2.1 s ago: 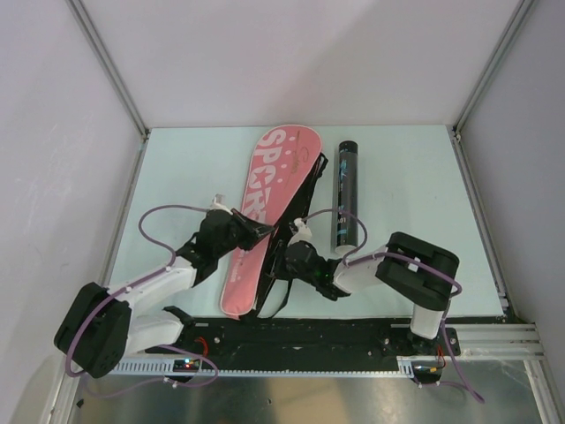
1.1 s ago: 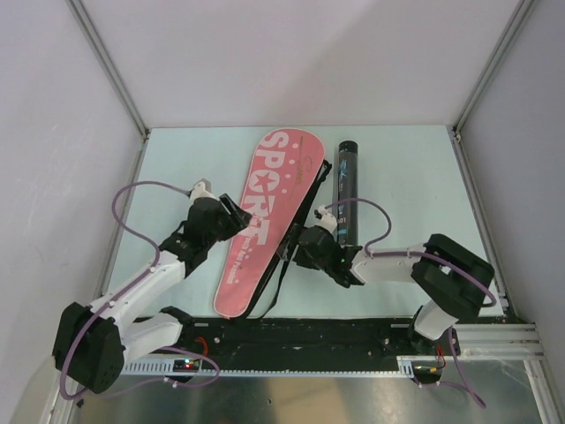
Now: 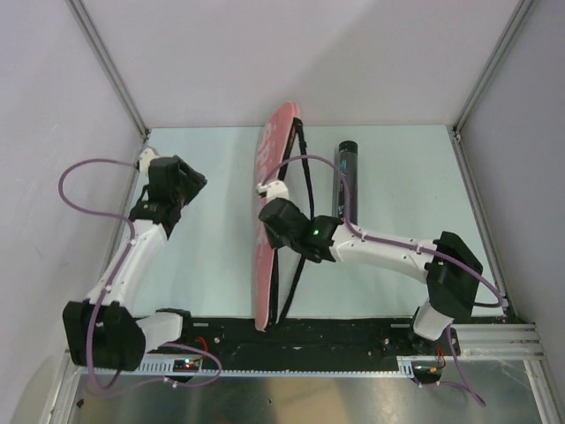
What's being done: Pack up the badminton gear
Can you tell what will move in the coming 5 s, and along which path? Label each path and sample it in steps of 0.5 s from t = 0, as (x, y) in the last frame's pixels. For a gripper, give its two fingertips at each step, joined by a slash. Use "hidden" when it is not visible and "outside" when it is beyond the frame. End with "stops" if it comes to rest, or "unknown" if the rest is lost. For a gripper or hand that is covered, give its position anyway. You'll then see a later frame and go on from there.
pink racket bag: (272, 205) (251, 221) (248, 227) (247, 229) (247, 231) (247, 233) (249, 235) (250, 237) stops
robot's left gripper: (188, 190)/(201, 176) (165, 171)/(177, 154) (166, 160)/(176, 142) (188, 152)/(198, 136) (200, 150)/(204, 144) (200, 146)/(200, 146) stops
robot's right gripper: (271, 232)/(271, 232) (272, 256)/(272, 256) (271, 264)/(271, 264) (267, 266)/(267, 266) (265, 268)/(265, 268) (251, 262)/(259, 251) (234, 177)/(242, 171) (221, 179)/(232, 171) (226, 164)/(226, 164) (225, 162)/(227, 161) (213, 162)/(215, 160)

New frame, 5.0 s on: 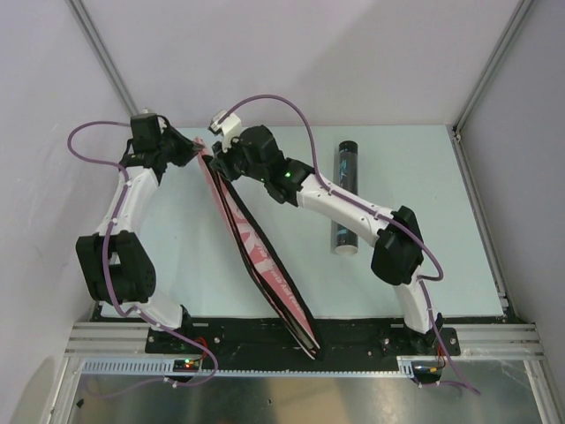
pink racket bag: (251, 241) (254, 244) (254, 245) (255, 245) (257, 245) (258, 246) (259, 246) stops
robot's left gripper: (201, 147)/(201, 147) (203, 150)/(203, 150) (203, 149)/(203, 149) (205, 149)/(205, 149) (210, 148)/(210, 148) (213, 147)/(213, 147) stops
robot's right gripper: (213, 163)/(215, 161) (207, 185)/(211, 183) (209, 181)/(222, 175) (225, 152)/(234, 150) (218, 161)/(225, 162) (218, 156)/(223, 157) (223, 155)/(227, 156) (225, 162)/(229, 164) stops

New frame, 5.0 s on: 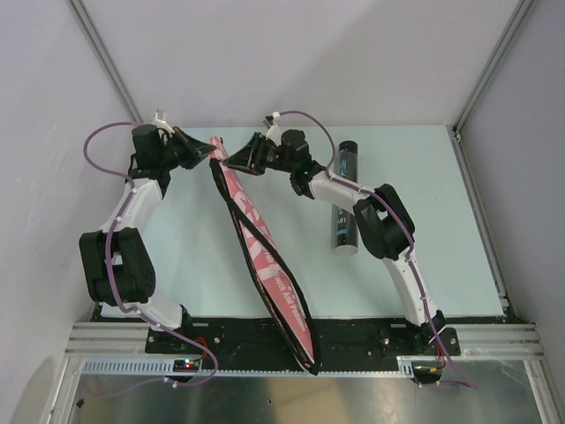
robot's right gripper: (224, 163)/(227, 165) (224, 162)/(228, 165) (224, 162)/(229, 164) (222, 158)/(227, 160) (219, 156)/(224, 158) (222, 155)/(227, 157) (222, 158)/(227, 161) (219, 159)/(222, 162) (218, 160)/(220, 162) (220, 162)/(220, 162) (234, 176)/(234, 176)

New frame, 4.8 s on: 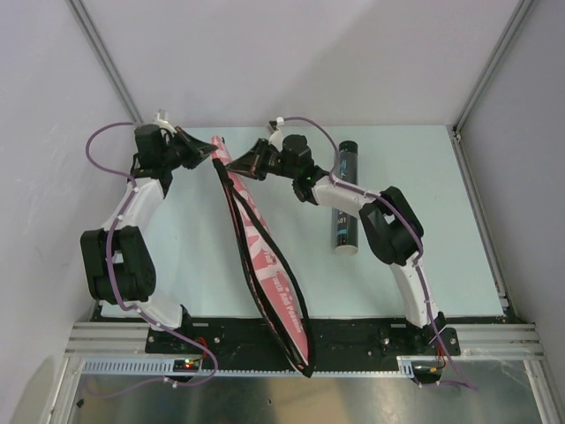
pink racket bag: (260, 253) (262, 249) (255, 241) stops
robot's left gripper: (214, 147)/(214, 147) (212, 149)/(212, 149) (199, 149)/(199, 149) (191, 147)/(191, 147) (194, 149)/(194, 149) (191, 151)/(191, 151) (189, 152)/(189, 152) (192, 152)/(192, 152) (197, 153)/(197, 153) stops
robot's right gripper: (228, 167)/(228, 167) (247, 196)/(247, 196) (270, 238)/(270, 238) (275, 239)/(281, 238) (253, 237)/(263, 231) (259, 229)/(259, 229) (220, 265)/(223, 264) (232, 224)/(243, 217) (235, 218)/(242, 211) (232, 220)/(238, 215) (231, 222)/(233, 220)

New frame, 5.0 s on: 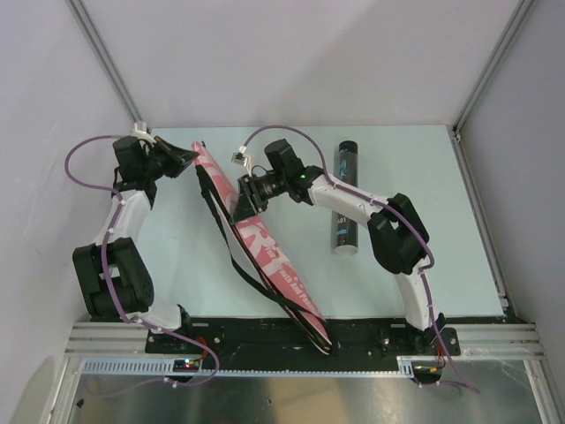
pink racket bag: (252, 241) (253, 242) (255, 240) (254, 236) (251, 219) (248, 206) (246, 203) (245, 201) stops
robot's left gripper: (198, 154)/(198, 154) (198, 154)/(198, 154) (198, 153)/(198, 153) (196, 152)/(196, 152) (186, 138)/(186, 138) (179, 127)/(179, 127) (176, 122)/(176, 122) (185, 115)/(185, 115) (185, 120)/(191, 114) (170, 132)/(191, 118) (177, 165)/(202, 153)
robot's right gripper: (230, 222)/(233, 220) (232, 223)/(232, 223) (242, 227)/(242, 227) (256, 242)/(256, 242) (294, 268)/(294, 268) (326, 272)/(326, 272) (329, 279)/(329, 279) (324, 287)/(324, 287) (323, 289)/(330, 284) (336, 263)/(355, 254) (320, 266)/(337, 257)

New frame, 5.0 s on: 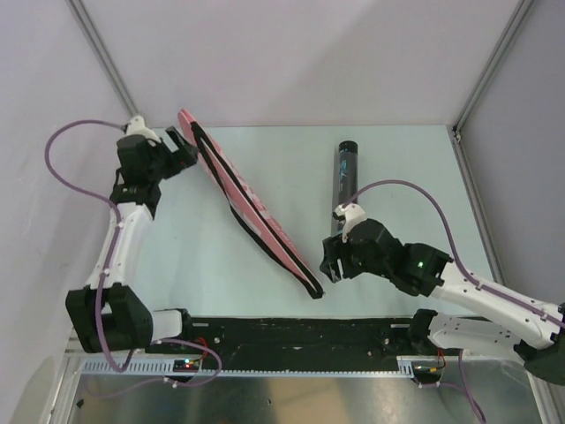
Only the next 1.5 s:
pink racket bag: (244, 200) (247, 197) (269, 189) (268, 193)
robot's left gripper: (172, 161)/(196, 149) (223, 178)/(248, 172) (236, 163)/(259, 157) (212, 179)/(236, 186)
robot's right gripper: (322, 267)/(340, 257) (305, 252)/(323, 243) (313, 250)/(332, 241) (342, 236)/(372, 229)

